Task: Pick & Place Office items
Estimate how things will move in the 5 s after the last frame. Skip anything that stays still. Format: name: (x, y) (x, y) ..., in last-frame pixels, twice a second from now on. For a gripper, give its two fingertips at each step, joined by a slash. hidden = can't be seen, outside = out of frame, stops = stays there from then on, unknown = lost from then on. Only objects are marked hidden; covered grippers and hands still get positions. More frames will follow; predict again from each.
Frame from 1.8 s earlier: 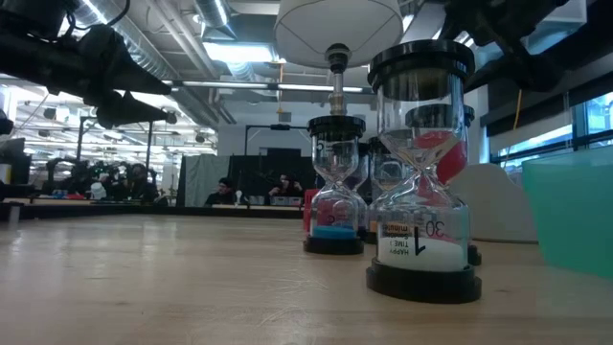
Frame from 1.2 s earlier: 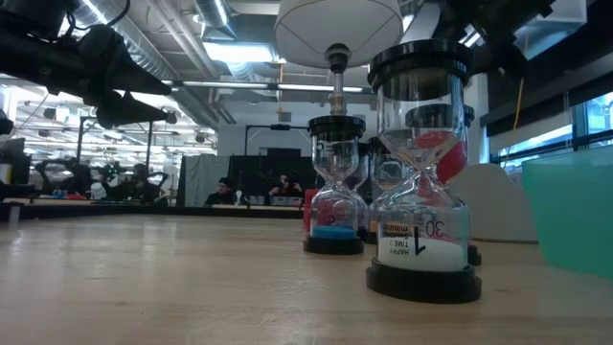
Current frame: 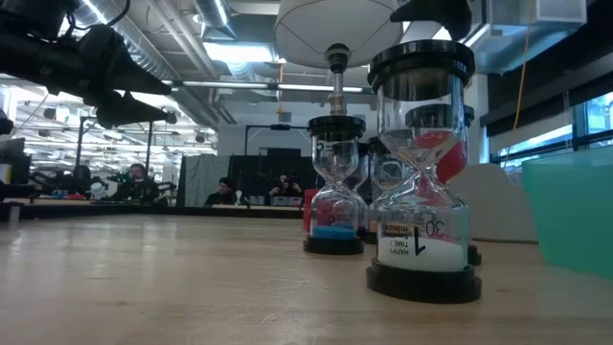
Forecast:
robot's right gripper: outside/(391, 18) outside/(375, 7) (355, 70)/(379, 87) (330, 86)/(363, 107) (346, 79)/(392, 105) (330, 83)/(376, 100) (333, 104)/(374, 115) (330, 130)/(369, 137) (329, 154)/(368, 158) (323, 153)/(362, 157) (326, 165)/(364, 166)

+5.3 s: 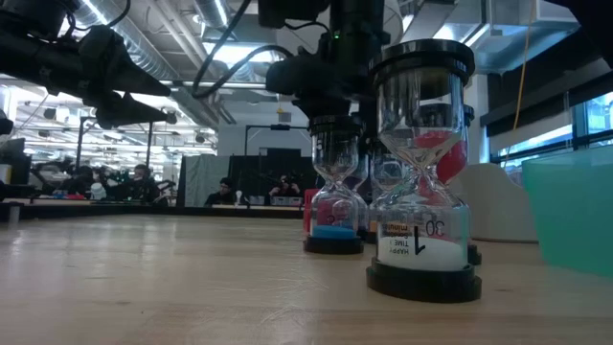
hourglass with dark sand: (351, 191) (349, 190) (351, 115) (427, 59) (502, 54) hidden hidden (605, 177) stops
robot's right gripper: (330, 171)/(362, 171) (331, 171)/(359, 171) (332, 110)/(359, 112) (400, 51)/(432, 58) (523, 20)/(584, 17) outside outside (598, 127)/outside (602, 154)/outside (582, 139)/outside (485, 63)/(570, 76)

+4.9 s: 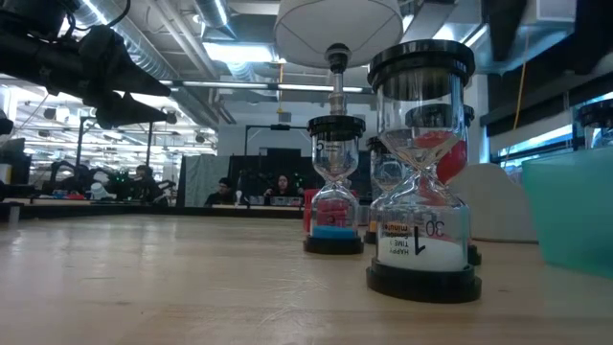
hourglass with orange sand: (388, 191) (388, 191) (388, 191) (388, 191) (394, 174) (403, 146) (409, 129) hidden hidden hidden hidden
robot's right gripper: (506, 65)/(588, 78) (414, 80)/(496, 95) (364, 121)/(439, 138) (357, 165)/(431, 174) (362, 172)/(412, 178) (367, 163)/(407, 169) (428, 66)/(469, 77) outside outside outside outside

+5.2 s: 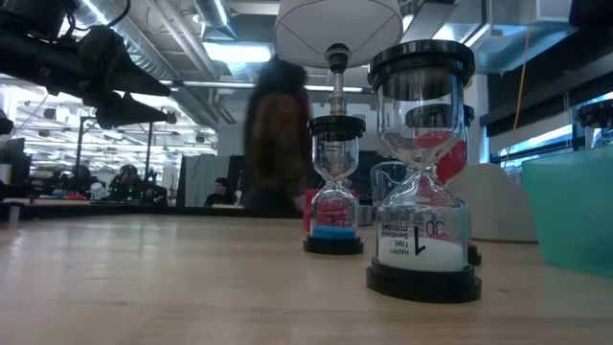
hourglass with red sand: (441, 185) (441, 185) (441, 185) (441, 185) (441, 185) (441, 185) (441, 184) (449, 156) (500, 31) hidden hidden
robot's right gripper: outside outside (475, 12)/(579, 40) (395, 57)/(485, 84) (377, 115)/(464, 129) (383, 145)/(466, 152) (403, 187)/(459, 191) (410, 165)/(456, 171) outside/(545, 18) outside outside

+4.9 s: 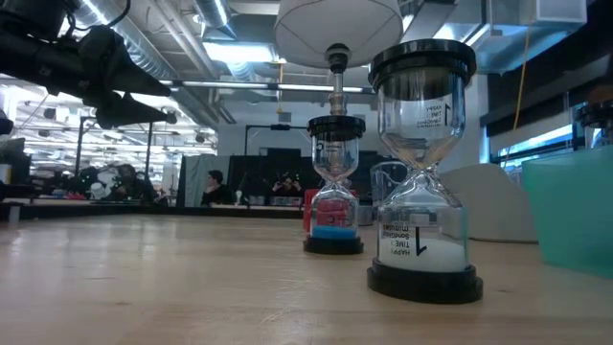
robot's right gripper: outside outside outside outside outside outside outside/(523, 35) (304, 21)/(379, 79) (302, 100)/(376, 132) (289, 140)/(360, 158) (297, 158)/(349, 169)

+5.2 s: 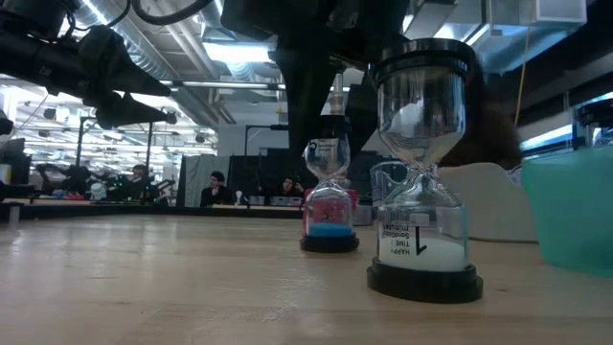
hourglass with blue sand: (328, 183) (345, 148) (402, 11) hidden hidden hidden hidden hidden hidden hidden hidden
robot's right gripper: (300, 156)/(340, 164) (312, 131)/(354, 141) outside/(407, 4) outside outside outside outside outside outside outside/(586, 6) outside/(507, 56)

